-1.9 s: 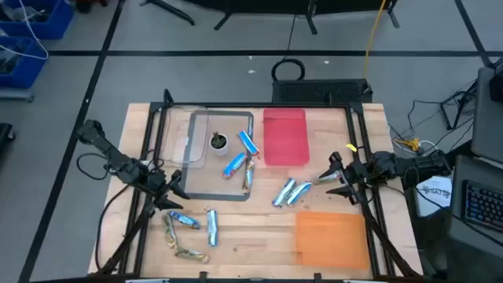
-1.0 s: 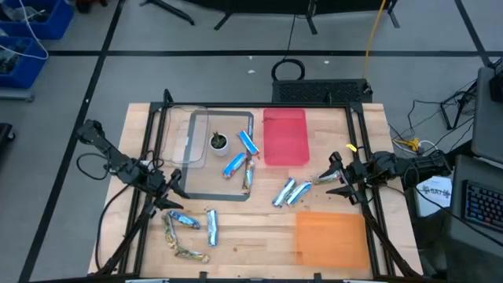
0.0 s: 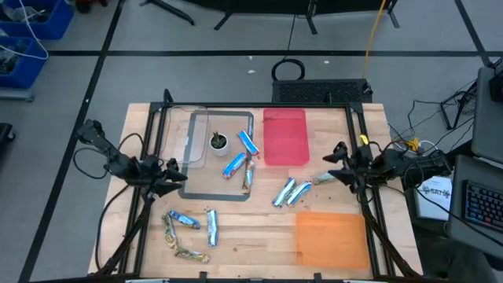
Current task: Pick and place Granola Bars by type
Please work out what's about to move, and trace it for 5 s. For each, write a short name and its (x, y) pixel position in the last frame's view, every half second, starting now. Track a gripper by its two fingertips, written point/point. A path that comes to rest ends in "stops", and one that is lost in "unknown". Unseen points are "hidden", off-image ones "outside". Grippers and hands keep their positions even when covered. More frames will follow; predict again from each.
robot's left gripper: (186, 179)/(180, 186) (180, 168)/(174, 176) stops
robot's right gripper: (326, 172)/(321, 160) (332, 167)/(326, 156) (324, 165)/(320, 154) (331, 155)/(328, 140) (325, 155)/(324, 138) (326, 165)/(323, 149) (336, 165)/(333, 151) (336, 177)/(333, 164) (336, 176)/(332, 164) (329, 179)/(326, 167) (329, 182)/(325, 170)

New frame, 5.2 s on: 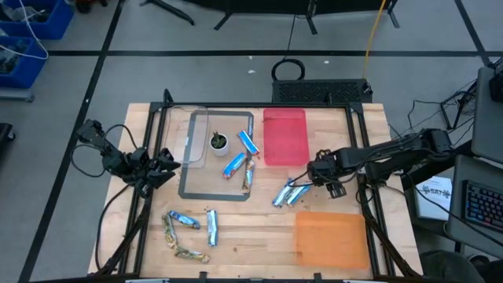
gold wrapped granola bar: hidden hidden hidden hidden hidden hidden hidden (319, 146) (304, 138) (289, 131) (284, 135)
robot's right gripper: (327, 183)/(324, 171) (327, 185)/(323, 173) (328, 183)/(325, 174) (326, 180)/(326, 180) (334, 177)/(334, 177) (337, 170)/(337, 170) (326, 163)/(326, 163) (310, 147)/(310, 147) (293, 129)/(293, 129) (280, 130)/(280, 130) (279, 136)/(279, 136)

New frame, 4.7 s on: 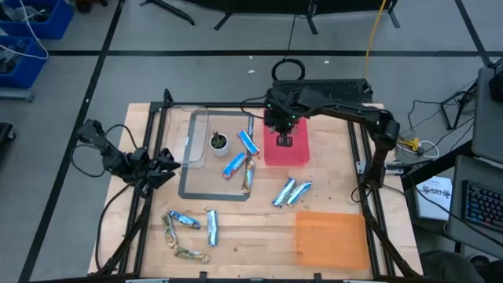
gold wrapped granola bar: (283, 128) (284, 139) (284, 149) stops
robot's right gripper: (278, 130)/(278, 130) (281, 140)/(281, 140) (280, 150)/(280, 150) (278, 152)/(278, 150) (280, 154)/(280, 149) (280, 143)/(282, 137) (279, 140)/(281, 133) (279, 149)/(281, 141) (278, 152)/(280, 144) (277, 148)/(279, 141) (269, 146)/(271, 137)

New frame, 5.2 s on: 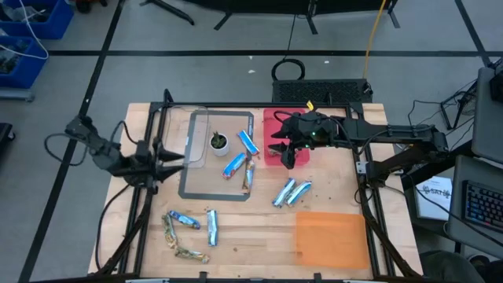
robot's left gripper: (186, 156)/(185, 166) (189, 132)/(193, 142) (204, 128)/(214, 141) (220, 138)/(230, 149) (221, 148)/(233, 159) (224, 157)/(235, 167) (225, 162)/(237, 173) (227, 166)/(238, 177) (228, 166)/(238, 176) (231, 170)/(236, 175) (233, 175)/(233, 175)

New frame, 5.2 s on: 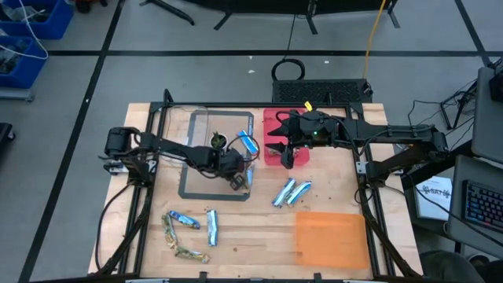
blue wrapped granola bar: hidden (236, 156) (241, 150) (247, 144) (254, 139) (255, 136) (255, 132) stops
robot's left gripper: (234, 171)/(234, 171) (235, 164)/(236, 164) (239, 158)/(239, 158) (249, 153)/(250, 154) (258, 147)/(258, 147) (259, 144)/(259, 145) (259, 138)/(259, 138) (259, 139)/(259, 140) (259, 139)/(259, 140) (259, 136)/(260, 142) (258, 130)/(260, 144)
robot's right gripper: (265, 144)/(268, 134) (265, 143)/(267, 133) (260, 141)/(262, 128) (256, 137)/(259, 121) (256, 137)/(259, 120) (256, 138)/(258, 121) (256, 136)/(258, 120) (253, 135)/(254, 124) (253, 131)/(253, 129) stops

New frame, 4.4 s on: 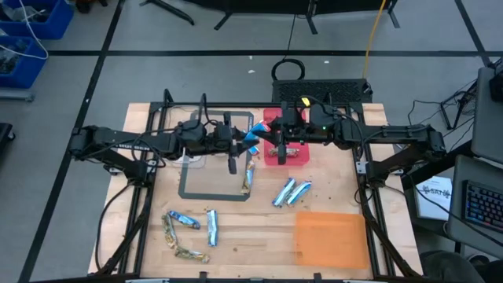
blue wrapped granola bar: (256, 132) (257, 133) (258, 133) (266, 128) (283, 113) (291, 107) (289, 112) hidden hidden hidden (284, 138)
robot's left gripper: (259, 136)/(260, 142) (258, 132)/(260, 145) (257, 127)/(261, 146) (257, 128)/(260, 147) (255, 134)/(258, 153) (255, 135)/(257, 154) (255, 137)/(257, 155) (255, 148)/(255, 167) (251, 152)/(250, 170) (249, 152)/(249, 170) (249, 156)/(248, 174)
robot's right gripper: (253, 131)/(253, 130) (253, 131)/(253, 131) (253, 133)/(253, 132) (265, 126)/(265, 126) (281, 110)/(281, 110) (286, 107)/(286, 107) (286, 119)/(286, 119) (283, 124)/(284, 123) (282, 137)/(282, 137) (282, 145)/(282, 144) (279, 146)/(279, 146)

